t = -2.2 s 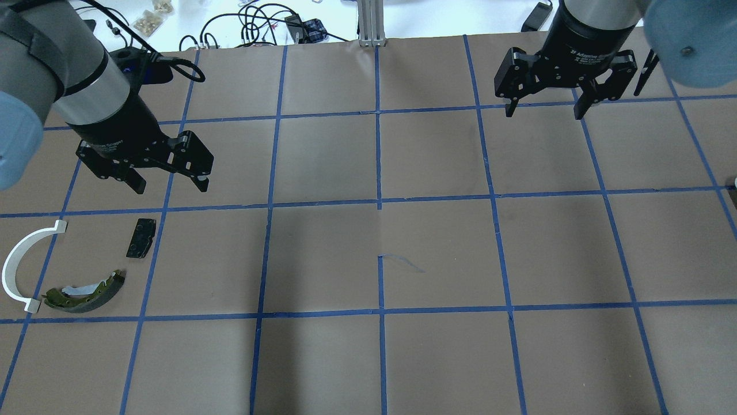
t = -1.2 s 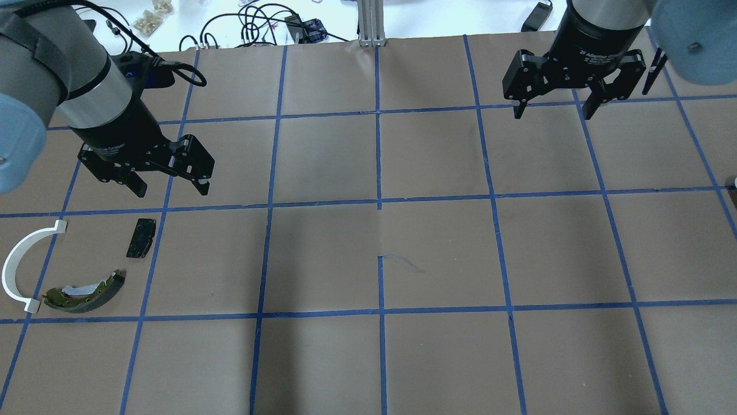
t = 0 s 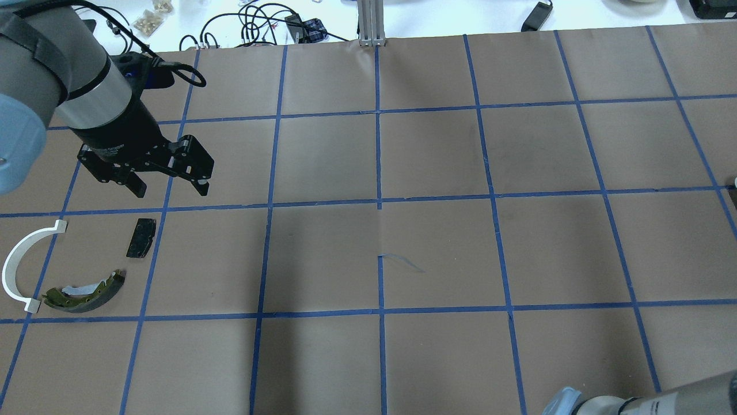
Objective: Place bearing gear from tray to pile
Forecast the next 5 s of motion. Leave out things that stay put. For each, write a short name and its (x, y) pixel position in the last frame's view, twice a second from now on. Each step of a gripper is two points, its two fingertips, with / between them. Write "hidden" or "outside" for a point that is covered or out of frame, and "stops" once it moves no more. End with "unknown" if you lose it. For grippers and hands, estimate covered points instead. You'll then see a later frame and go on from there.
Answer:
small black bearing gear: hidden hidden hidden hidden hidden hidden hidden (713, 193) (583, 188) hidden hidden
robot's right gripper: outside outside outside outside outside outside outside outside (586, 183)/(597, 180) (457, 211)/(468, 210) (384, 245)/(395, 246)

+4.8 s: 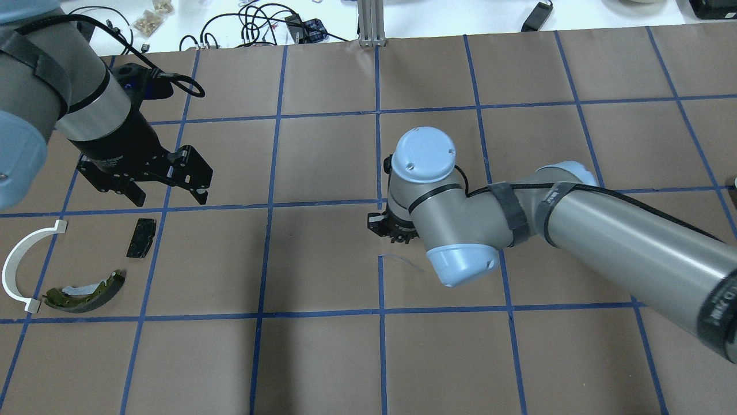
robot's left gripper: (146, 202)/(203, 200) (146, 201)/(203, 200) (146, 201)/(202, 199) (146, 201)/(202, 200) (147, 198)/(203, 197) (161, 187)/(216, 182) (242, 191)/(292, 187) (299, 210)/(344, 207) (326, 223)/(367, 222) (337, 235)/(372, 235) (344, 238)/(373, 239)
robot's right gripper: (403, 239)/(414, 239) (369, 245)/(380, 246) (386, 222)/(421, 225) (494, 175)/(539, 169) (626, 158)/(671, 146) (730, 170)/outside outside outside outside outside outside

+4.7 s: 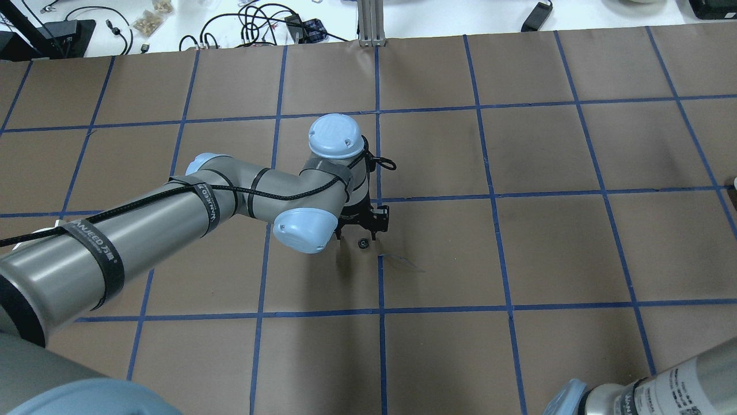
small black bearing gear: (363, 243) (362, 243) (358, 240) (321, 214) (243, 209) (163, 204) (100, 205) (101, 224) (101, 243) stops
small black bearing gear: hidden hidden (580, 147) (472, 173) (430, 193) (389, 213) (357, 228) stops
robot's left gripper: (340, 236)/(372, 236) (345, 239)/(373, 240) (352, 238)/(363, 239) (318, 212)/(328, 212) (210, 172)/(222, 172) (116, 179)/(128, 179) (97, 202)/(107, 202) (98, 229)/(108, 230) (98, 240)/(107, 240) (98, 243)/(112, 244) (89, 222)/(125, 224)
robot's right gripper: outside (702, 140)/(709, 138) (584, 145)/(591, 144) (474, 172)/(481, 174) (388, 209)/(394, 211) (373, 223)/(388, 227) (386, 179)/(428, 189) (435, 125)/(488, 125) (503, 108)/(567, 101) (511, 114)/(576, 112) (509, 119)/(576, 125)

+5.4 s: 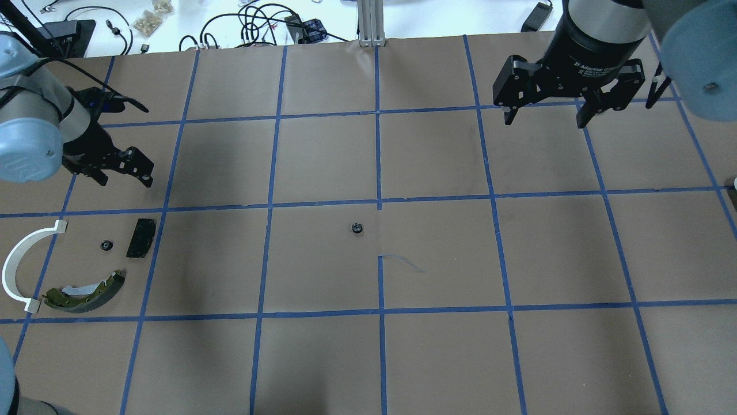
small black bearing gear: (357, 228) (357, 228) (357, 228) (357, 228) (357, 228) (357, 228) (357, 228) (357, 228) (347, 221) (329, 208) (272, 193)
robot's left gripper: (109, 182)/(150, 183) (202, 166)/(246, 166) (282, 188)/(325, 189) (323, 205)/(364, 207) (331, 219)/(367, 222) (336, 224)/(364, 226) (338, 224)/(363, 226) (339, 225)/(363, 227) (344, 227)/(363, 228) (344, 218)/(354, 219) (270, 182)/(281, 183)
robot's right gripper: (511, 120)/(578, 122) (532, 106)/(600, 107) (531, 90)/(599, 91) (530, 88)/(596, 86) (528, 100)/(593, 98) (526, 105)/(591, 104) (526, 90)/(589, 88) (526, 102)/(589, 100) stops

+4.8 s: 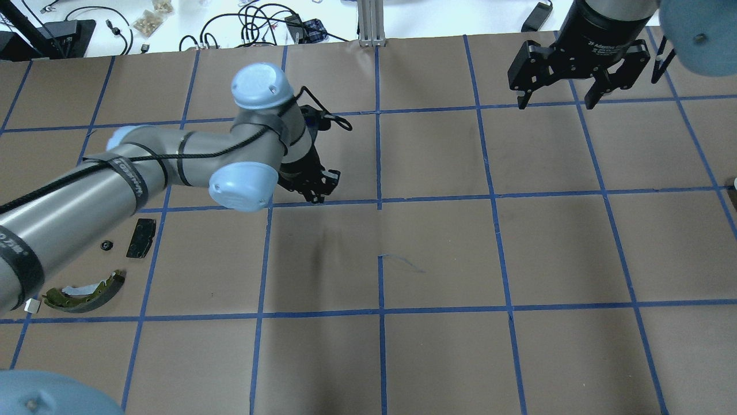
small black bearing gear: (317, 199) (188, 180) (100, 187) (75, 209) (84, 223) (89, 232) (91, 238) (93, 243) stops
robot's left gripper: (308, 197)/(319, 198) (182, 168)/(193, 169) (83, 184)/(94, 185) (68, 210)/(78, 211) (82, 224)/(91, 225) (85, 232)/(95, 233) (85, 239)/(95, 239) (87, 240)/(97, 241) (70, 233)/(101, 234) (51, 189)/(95, 187) (66, 116)/(118, 110)

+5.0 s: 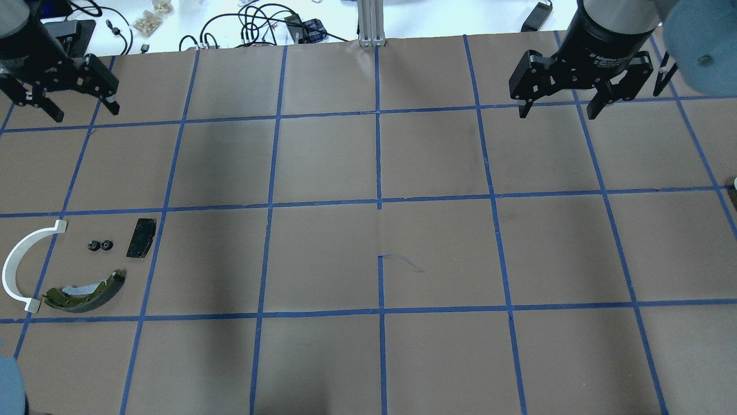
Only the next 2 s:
robot's left gripper: (64, 121)/(116, 115) (138, 89)/(194, 87) (176, 112)/(230, 112) (173, 147)/(229, 146) (166, 160)/(222, 160)

